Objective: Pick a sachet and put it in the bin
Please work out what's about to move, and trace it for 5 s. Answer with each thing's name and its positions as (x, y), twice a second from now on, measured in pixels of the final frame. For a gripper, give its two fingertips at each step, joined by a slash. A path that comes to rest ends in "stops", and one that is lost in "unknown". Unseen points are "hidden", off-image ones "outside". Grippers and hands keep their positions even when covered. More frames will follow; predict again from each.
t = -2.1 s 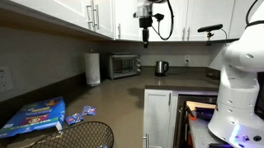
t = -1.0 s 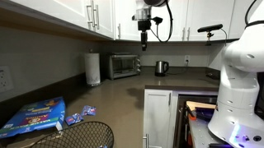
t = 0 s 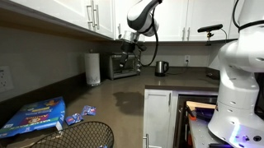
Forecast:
gripper: (122, 69)/(120, 71) (108, 76)/(107, 78) (99, 85)/(97, 89) (93, 94)/(91, 99) (90, 100)/(89, 106) (89, 100)/(88, 105) (87, 99)/(87, 103) (86, 99)/(85, 104) (86, 100)/(85, 105) (84, 99)/(84, 103) (87, 110)/(87, 115)

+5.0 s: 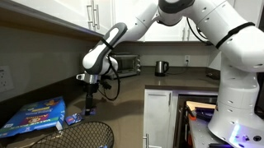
blue snack sachet: (88, 111) (87, 106) (93, 102) (95, 92) (98, 97) (102, 102) (103, 106) (101, 105) (99, 105) (101, 110) (103, 116)
gripper: (87, 110)/(87, 115) (87, 108)/(87, 111) (93, 106)/(93, 106) (95, 96)/(94, 96) (97, 97)/(98, 98) (102, 106)/(102, 107) (103, 111)/(104, 112) (101, 110)/(103, 112) (98, 108)/(99, 110) (100, 116)/(103, 118) (103, 121)/(106, 123)

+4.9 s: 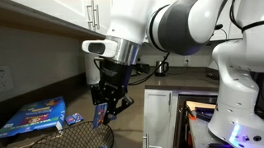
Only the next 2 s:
blue snack sachet: (103, 116) (100, 117) (90, 112) (86, 141) (82, 146)
gripper: (103, 121)/(106, 123) (101, 123)/(104, 124) (90, 120)/(94, 122) (80, 101)/(93, 106) (77, 91)/(100, 98)

